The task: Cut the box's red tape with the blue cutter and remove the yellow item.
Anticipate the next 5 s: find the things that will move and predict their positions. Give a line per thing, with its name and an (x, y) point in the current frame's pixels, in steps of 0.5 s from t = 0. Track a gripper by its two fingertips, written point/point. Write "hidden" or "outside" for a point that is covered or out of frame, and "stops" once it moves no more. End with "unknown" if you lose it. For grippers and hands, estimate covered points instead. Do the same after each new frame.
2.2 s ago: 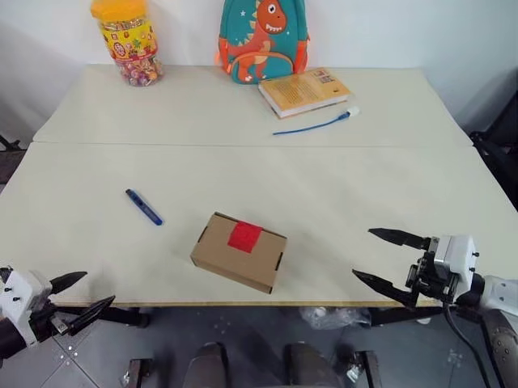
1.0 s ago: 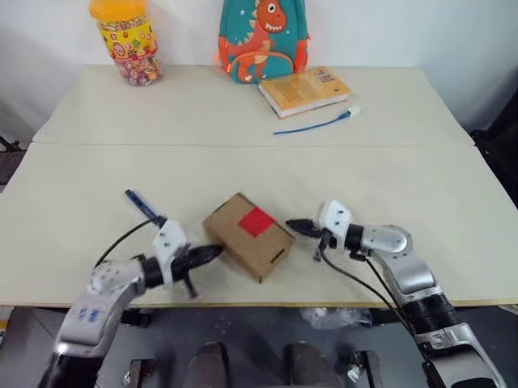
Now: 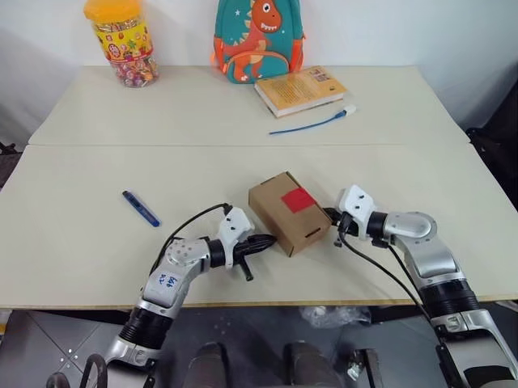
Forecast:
cardboard box with red tape: (289, 213) (289, 214) (291, 215) (295, 216) (295, 216) (294, 216) (292, 216) (290, 216) (294, 216) (298, 217) (301, 217)
blue cutter: (141, 209) (138, 210) (140, 210) (144, 209) hidden hidden hidden (155, 202) (130, 203) (106, 205) (96, 202)
left gripper: (274, 237)/(277, 239) (201, 234)/(217, 241) (74, 243)/(116, 252) (63, 254)/(108, 252) (115, 227)/(149, 221) (138, 215)/(165, 208) (142, 212)/(161, 207) (151, 213)/(162, 209) (137, 213)/(145, 209) (122, 213)/(128, 208) (113, 211)/(121, 205)
right gripper: (319, 209)/(319, 213) (335, 206)/(331, 223) (348, 201)/(338, 243) (334, 202)/(326, 249) (335, 203)/(327, 250) (335, 201)/(326, 248) (335, 200)/(324, 245) (334, 199)/(322, 242) stops

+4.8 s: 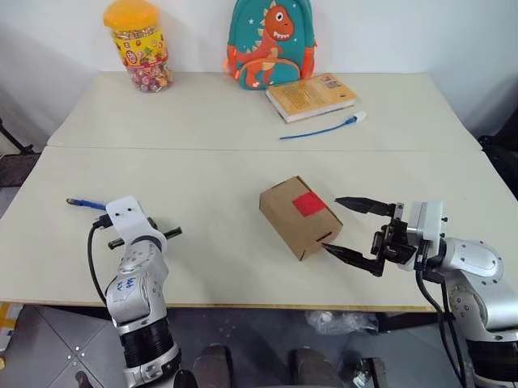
cardboard box with red tape: (300, 217) (299, 217) (297, 217) (296, 217) (303, 217) (293, 217) (291, 216) stops
blue cutter: (91, 205) hidden hidden hidden hidden (199, 226) (189, 233) (185, 235) (192, 236) (201, 237) (194, 238)
left gripper: (113, 213)/(118, 208) (105, 211)/(121, 201) (92, 210)/(121, 194) (99, 212)/(109, 204) (108, 209)/(115, 203) (193, 232)/(197, 236) (181, 234)/(188, 237) (169, 234)/(189, 236) (185, 244)/(193, 249) (193, 243)/(196, 246) (172, 237)/(174, 239)

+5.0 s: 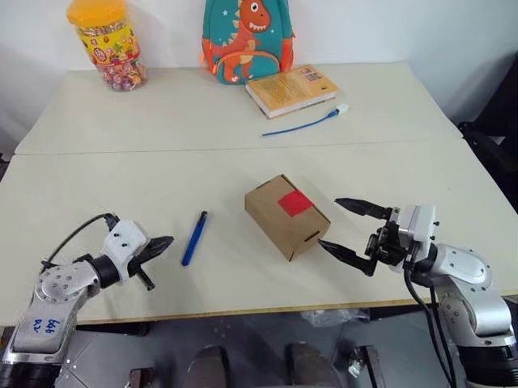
cardboard box with red tape: (287, 217) (288, 217) (290, 217) (291, 218) (286, 218) (279, 215) (268, 200) (267, 195) (268, 194) (267, 194) (263, 194)
blue cutter: (194, 238) (198, 237) (206, 237) (218, 235) (213, 236) (209, 237) (208, 235) (211, 236) stops
left gripper: (172, 237)/(174, 239) (187, 244)/(202, 251) (210, 244)/(216, 245) (213, 251)/(217, 253) (209, 253)/(214, 256) (203, 252)/(213, 257) (196, 239)/(199, 242) (200, 234)/(202, 237) (203, 235)/(206, 237) (212, 237)/(214, 240) (209, 240)/(211, 242)
right gripper: (334, 200)/(317, 239) (331, 201)/(315, 241) (331, 200)/(315, 240) (329, 198)/(313, 239) (312, 208)/(300, 247) (268, 237)/(265, 259) (249, 223)/(249, 228) (239, 223)/(239, 225) (229, 226)/(229, 228) (233, 239)/(233, 241) (239, 248)/(239, 251)

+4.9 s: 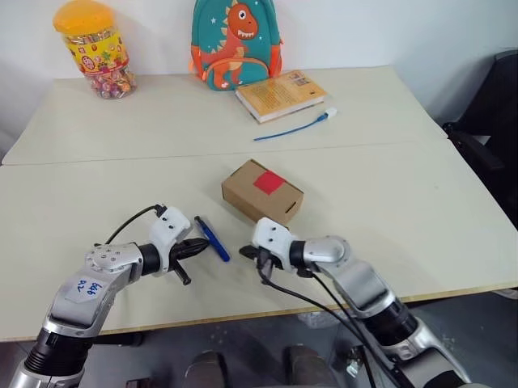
cardboard box with red tape: (262, 195) (264, 192) (263, 192) (263, 192) (254, 192) (252, 191) (275, 192) (291, 191) (291, 191) (291, 191) (284, 191)
blue cutter: (212, 238) (219, 237) (236, 239) (240, 245) (231, 245) (231, 244) (249, 241) (261, 238) (262, 237) (260, 236) (249, 259)
left gripper: (207, 240)/(210, 242) (216, 238)/(219, 242) (226, 242)/(229, 246) (223, 253)/(227, 255) (173, 257)/(183, 272) (191, 250)/(214, 272) (214, 243)/(242, 265) (233, 239)/(253, 256) (244, 237)/(258, 251) (249, 239)/(257, 245) (237, 260)/(242, 267)
right gripper: (240, 250)/(240, 252) (235, 242)/(235, 246) (227, 251)/(227, 255) (248, 269)/(248, 272) (317, 238)/(314, 259) (333, 229)/(331, 274) (339, 221)/(335, 274) (339, 220)/(333, 270) (340, 224)/(333, 274) (340, 222)/(331, 272) (337, 224)/(328, 274)

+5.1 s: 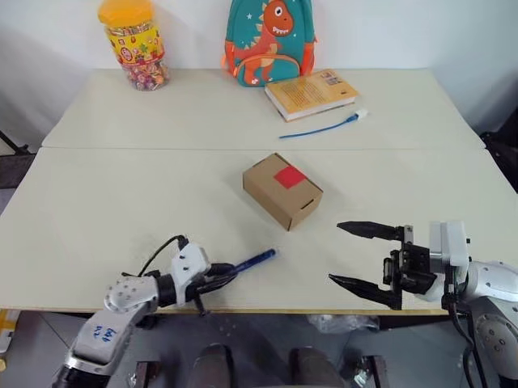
blue cutter: (247, 264) (270, 285) (278, 284) (279, 284) (279, 285) (281, 281) (283, 277) (290, 266) (294, 264) (293, 262) (287, 265)
left gripper: (234, 265)/(238, 273) (257, 279)/(257, 288) (265, 278)/(265, 287) (266, 278)/(266, 287) (266, 278)/(266, 288) (267, 275)/(267, 285) (268, 271)/(268, 281) (274, 261)/(274, 271) (278, 259)/(278, 268) (278, 257)/(278, 267) (274, 248)/(277, 276)
right gripper: (337, 225)/(328, 275) (317, 282)/(316, 316) (285, 279)/(285, 285) (296, 284)/(296, 289) (296, 280)/(296, 285) (305, 276)/(302, 286) (321, 272)/(314, 286) (312, 265)/(303, 278) (296, 261)/(292, 268) stops

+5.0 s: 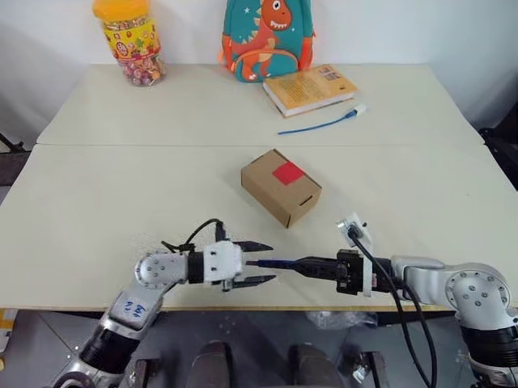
cardboard box with red tape: (281, 188) (277, 187) (273, 186) (270, 191) (269, 200) (271, 208) stops
blue cutter: (287, 265) (310, 225) (332, 171) (317, 169) (315, 183) (325, 188) (316, 167) (308, 170) (306, 174) (306, 165) (305, 170)
left gripper: (274, 248)/(277, 276) (246, 228)/(249, 248) (234, 198)/(236, 204) (241, 208)/(243, 211) (245, 226)/(247, 229) (240, 234)/(241, 238) (257, 192)/(259, 195) (262, 194)/(265, 197) (263, 194)/(265, 198) (267, 195)/(270, 199) (268, 196)/(270, 200)
right gripper: (295, 261)/(291, 268) (320, 221)/(318, 228) (339, 171)/(337, 176) (323, 169)/(321, 174) (321, 181)/(318, 188) (335, 186)/(332, 192) (327, 162)/(323, 170) (317, 166)/(313, 173) (316, 169)/(312, 176) (316, 160)/(312, 167) (316, 164)/(312, 171)

